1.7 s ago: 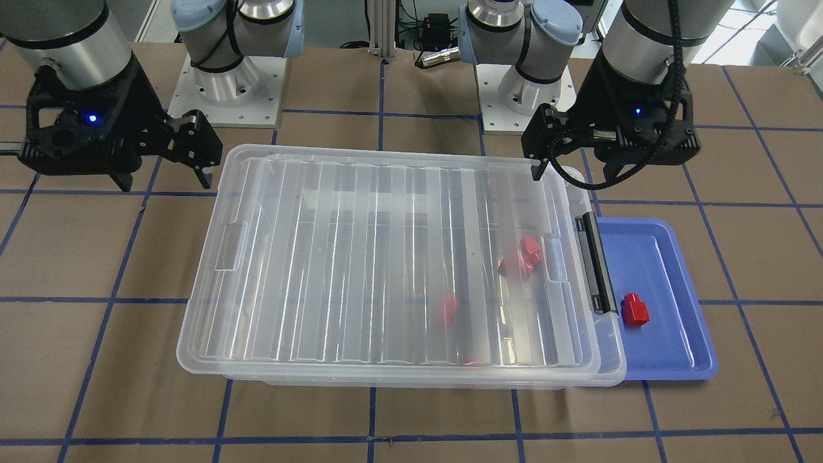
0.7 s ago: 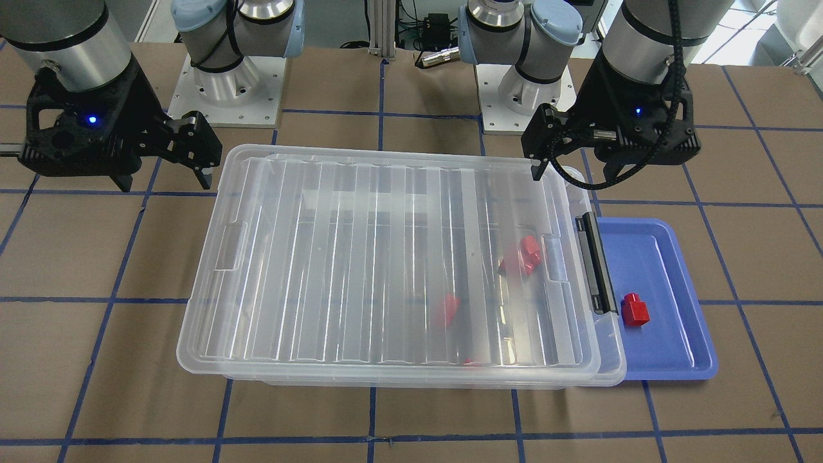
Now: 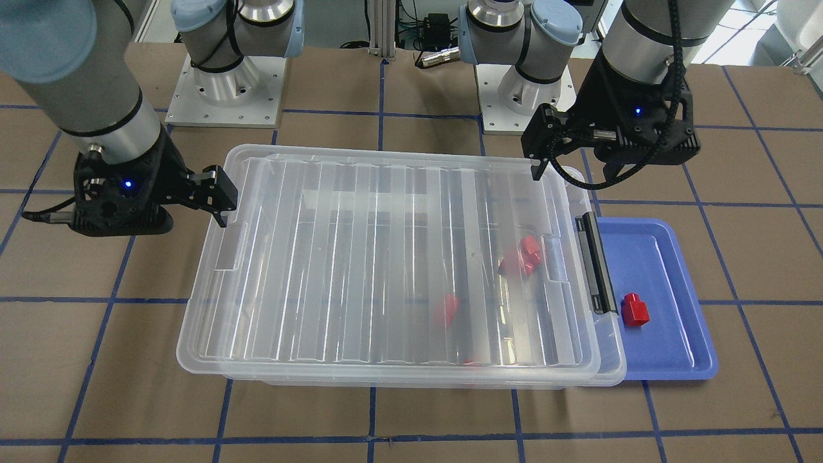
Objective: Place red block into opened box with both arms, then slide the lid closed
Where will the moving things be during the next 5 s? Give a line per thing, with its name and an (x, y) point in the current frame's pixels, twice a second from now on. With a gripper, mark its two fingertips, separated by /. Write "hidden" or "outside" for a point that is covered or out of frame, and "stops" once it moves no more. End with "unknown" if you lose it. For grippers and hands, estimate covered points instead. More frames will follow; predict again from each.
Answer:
clear plastic lid: (391, 262) (391, 262) (387, 262) (374, 262) (361, 262) (330, 262) (299, 261) (284, 261) (276, 261) stops
robot's left gripper: (603, 178)/(537, 176) (603, 178)/(537, 176) (604, 177)/(537, 175) (611, 178)/(544, 176) (615, 178)/(551, 179) (673, 208)/(611, 211) (727, 247)/(669, 243) (714, 285)/(665, 276) (678, 312)/(635, 302) (658, 312)/(618, 306) (648, 313)/(624, 311)
robot's right gripper: (223, 222)/(156, 225) (232, 241)/(172, 243) (225, 245)/(165, 247) (217, 253)/(157, 254) (186, 260)/(126, 256) (154, 261)/(93, 254) (121, 259)/(61, 247) (108, 258)/(48, 245) (97, 257)/(37, 242) (97, 257)/(36, 244) (140, 231)/(71, 226)

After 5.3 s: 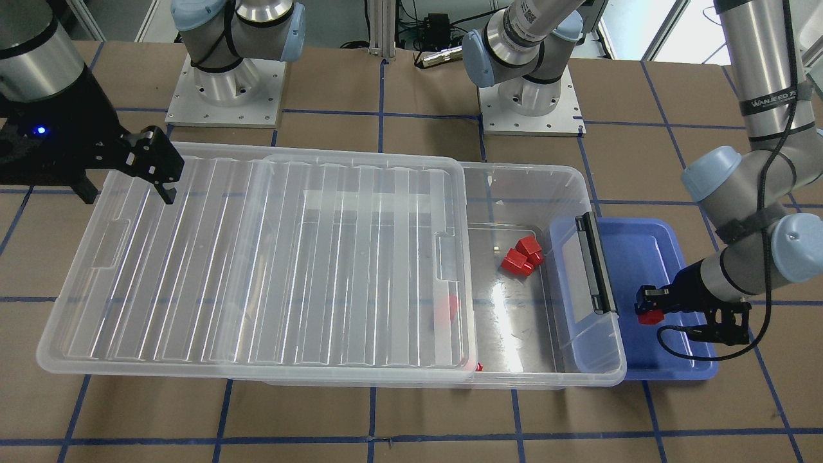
red block: (649, 310) (616, 290) (583, 270) (553, 267) (525, 289) (513, 301) (508, 311) stops
robot's left gripper: (652, 311)/(636, 310) (690, 288)/(670, 286) (608, 260)/(586, 259) (556, 265)/(536, 264) (531, 285)/(513, 285) (517, 302)/(500, 302) (544, 297)/(498, 296) (578, 269)/(520, 267) (605, 211)/(540, 208) (623, 192)/(556, 192) (602, 185)/(537, 180)
robot's right gripper: (168, 201)/(96, 200) (187, 188)/(115, 188) (187, 187)/(115, 187) (186, 188)/(114, 187) (185, 188)/(113, 188) (180, 190)/(108, 189) (100, 196)/(27, 194) (14, 189)/outside (55, 206)/outside (85, 214)/(29, 215) (107, 221)/(52, 221)

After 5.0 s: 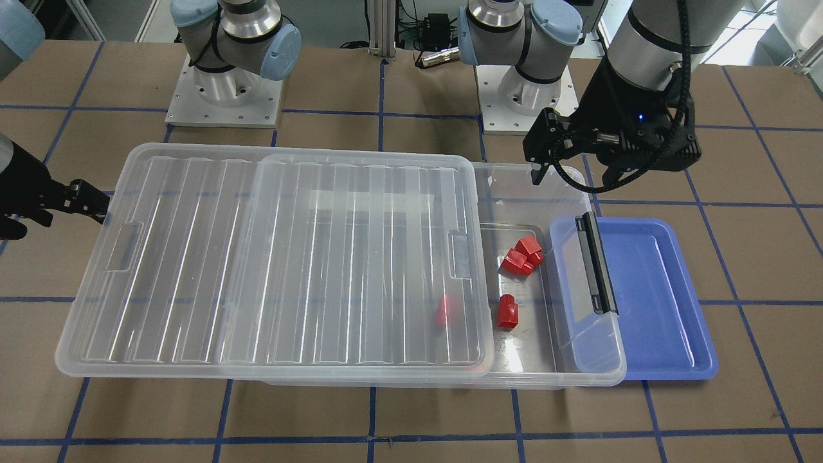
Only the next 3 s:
clear plastic lid: (287, 261) (324, 263) (359, 264) (386, 264) (398, 264) stops
robot's right gripper: (107, 221)/(52, 221) (141, 228)/(87, 227) (174, 233)/(119, 233) (201, 231)/(146, 233) (206, 233)/(147, 237) (200, 202)/(131, 208) (216, 175)/(145, 178)

